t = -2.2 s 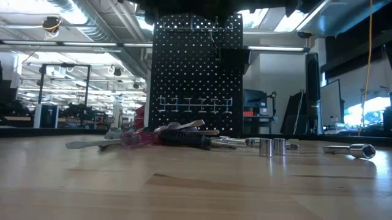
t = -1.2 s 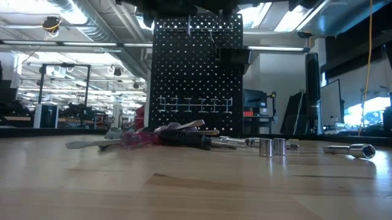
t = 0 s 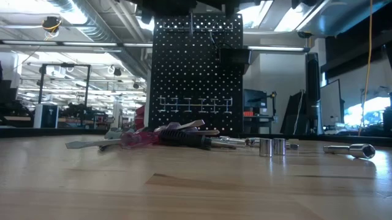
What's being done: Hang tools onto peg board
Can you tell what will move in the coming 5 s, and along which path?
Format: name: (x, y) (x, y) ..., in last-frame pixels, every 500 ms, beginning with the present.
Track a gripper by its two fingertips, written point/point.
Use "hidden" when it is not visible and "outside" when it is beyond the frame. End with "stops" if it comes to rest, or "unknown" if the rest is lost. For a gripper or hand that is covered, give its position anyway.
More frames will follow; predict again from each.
blue-handled screwdriver: (192, 10) (207, 4) (203, 9) (188, 10) (173, 12) (166, 13) (166, 17) (165, 22) (166, 22) (167, 22) (170, 25)
robot's left gripper: (190, 9)/(193, 3) outside outside outside outside outside outside stops
robot's right gripper: outside outside (202, 4)/(202, 5) (178, 12)/(178, 13) (168, 17)/(169, 18) (164, 14)/(165, 15) (164, 26)/(164, 27) (166, 31)/(167, 32) (167, 31)/(167, 32) (169, 32)/(170, 32) (172, 37)/(172, 38)

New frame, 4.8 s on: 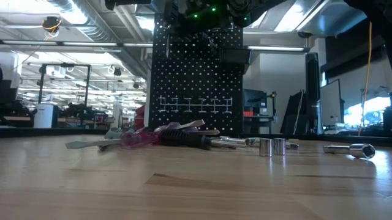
robot's left gripper: outside outside outside (150, 1)/outside (150, 1)/outside (150, 2)/outside (149, 5)/outside (156, 28)/(157, 21) (163, 57)/(163, 51) (160, 71)/(160, 66) (158, 77)/(158, 73)
robot's right gripper: (171, 34)/(172, 34) (172, 39)/(172, 39) (170, 41)/(173, 43) (169, 40)/(177, 43) (166, 33)/(174, 36) (165, 19)/(173, 22) outside/(217, 1) (304, 58)/(298, 62) (328, 93)/(323, 94) (293, 93)/(290, 94) (254, 33)/(259, 35)

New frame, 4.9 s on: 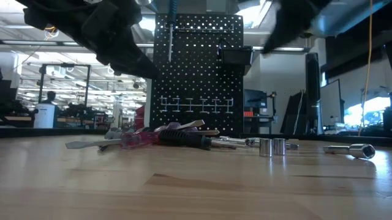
dark-handled pliers: (224, 49) (224, 49) (224, 49) (225, 50) (226, 45) (226, 37) hidden hidden hidden hidden hidden
robot's left gripper: (158, 76)/(158, 73) (158, 77)/(158, 73) (158, 78)/(157, 74) (157, 78)/(157, 74) (157, 78)/(157, 75) (157, 78)/(157, 75) (157, 78)/(157, 75) (162, 71)/(162, 67) outside outside outside
robot's right gripper: (260, 50)/(263, 52) (235, 36)/(243, 40) (229, 53)/(237, 54) (231, 55)/(232, 55) (230, 51)/(231, 51) (232, 35)/(233, 36) (228, 30)/(228, 30) (232, 12)/(232, 12) outside outside outside

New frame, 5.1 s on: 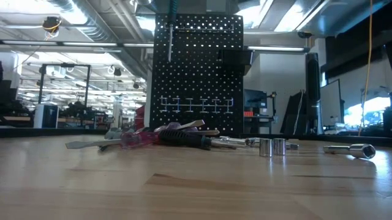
dark-handled pliers: hidden hidden (220, 3) (218, 4) (217, 4) (215, 4) (213, 6) (216, 5) (219, 4) (222, 3) (235, 1)

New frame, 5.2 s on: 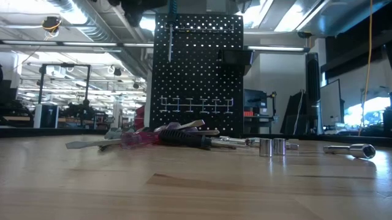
dark-handled pliers: (240, 2) (239, 4) (237, 5) (241, 7) (244, 9) (243, 13) (239, 18) (238, 26) (240, 32) stops
robot's right gripper: outside outside outside outside outside outside (240, 1)/(240, 2) (236, 11)/(236, 12) (236, 20)/(237, 21) stops

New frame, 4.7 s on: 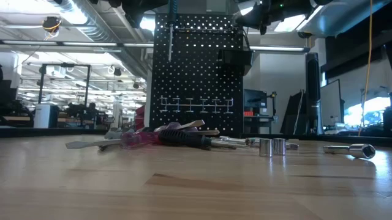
dark-handled pliers: (241, 35) (241, 34) (239, 32) (239, 34) (241, 38) (245, 41) (250, 40) (257, 23) hidden hidden hidden
robot's right gripper: (237, 21)/(237, 23) (237, 20)/(237, 22) (236, 15)/(236, 16) (235, 18)/(235, 19) (233, 23)/(233, 25) (236, 18)/(237, 22) (238, 23)/(239, 25) (247, 6)/(247, 6) outside outside outside

